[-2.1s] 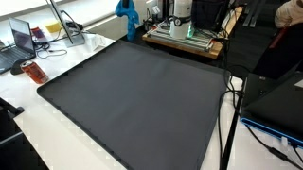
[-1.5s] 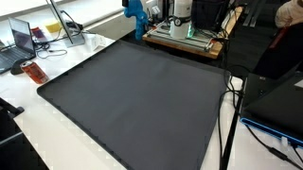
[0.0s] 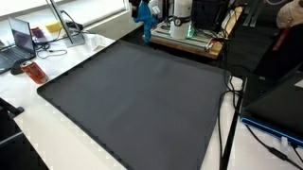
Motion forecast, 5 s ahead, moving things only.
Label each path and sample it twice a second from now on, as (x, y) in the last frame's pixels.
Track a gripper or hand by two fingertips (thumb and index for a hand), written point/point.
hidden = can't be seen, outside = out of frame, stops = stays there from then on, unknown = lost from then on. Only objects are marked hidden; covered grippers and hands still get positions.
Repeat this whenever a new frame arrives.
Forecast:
large blue toy body: (144, 16) (142, 16) (138, 17) (136, 21) (145, 45) (158, 78) (162, 81) stops
small oblong blue toy piece: (147, 35) (146, 46) (148, 64) (150, 76) stops
white VR controller: hidden hidden hidden hidden hidden hidden hidden hidden (298, 18) (291, 29) (281, 38)
human hand: outside outside outside outside outside outside outside outside (300, 13)/(288, 27) (292, 22)/(278, 36) (281, 30)/(266, 42)
gripper: (143, 14)/(134, 18) (140, 14)/(134, 19) (137, 13)/(141, 20) (134, 12)/(147, 24) (132, 18)/(150, 32) (132, 21)/(151, 36) (137, 24)/(156, 34) (137, 35)/(151, 45) (143, 43)/(153, 52) (145, 43)/(150, 52) (148, 51)/(151, 61)

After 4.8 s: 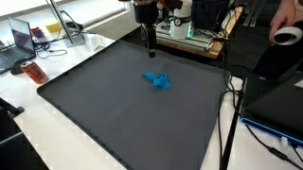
white VR controller: (287, 36) (271, 40) (266, 46) (259, 50) (253, 54) (253, 55) (256, 54) (268, 46) (279, 36) (287, 24) hidden
human hand: (287, 28)/(272, 42) (273, 34)/(258, 44) (267, 40)/(254, 50) (259, 45)/(248, 53) (253, 50)/(243, 57) (253, 51)/(243, 58) (256, 49)/(246, 56) (269, 40)/(255, 50) (280, 29)/(265, 41) (289, 17)/(272, 30) (293, 9)/(279, 21)
gripper: (147, 48)/(152, 57) (145, 54)/(147, 64) (143, 58)/(144, 68) (144, 63)/(145, 73) (140, 67)/(141, 77) (141, 70)/(141, 80) (139, 71)/(138, 81) (138, 72)/(138, 81) (138, 69)/(138, 79) (143, 64)/(145, 75) (145, 57)/(147, 69)

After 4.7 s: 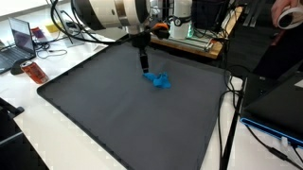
human hand: (292, 10)/(276, 25) (294, 8)/(282, 17) (295, 5)/(288, 8) outside outside outside outside outside outside outside outside
gripper: (143, 60)/(146, 72) (148, 56)/(150, 68) (154, 53)/(156, 65) (158, 55)/(160, 66) (158, 55)/(161, 67) (161, 58)/(163, 70) (165, 65)/(167, 76) (171, 66)/(170, 77) (171, 63)/(166, 74) (169, 68)/(159, 79) (170, 72)/(156, 80)

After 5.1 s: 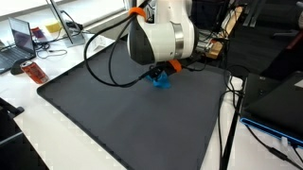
white VR controller: hidden hidden hidden hidden (258, 1) (255, 6) (250, 11) (248, 8) hidden hidden hidden
human hand: outside outside outside outside outside (253, 4)/(251, 16) (251, 6)/(249, 18) (250, 4)/(245, 15) outside outside outside
gripper: (170, 72)/(156, 80) (168, 71)/(152, 78) (167, 69)/(152, 76) (164, 65)/(151, 71) (162, 61)/(149, 65) (158, 60)/(145, 63) (159, 62)/(146, 65) (159, 64)/(145, 67) (154, 60)/(139, 62) (151, 45)/(136, 48) (152, 27)/(138, 30)

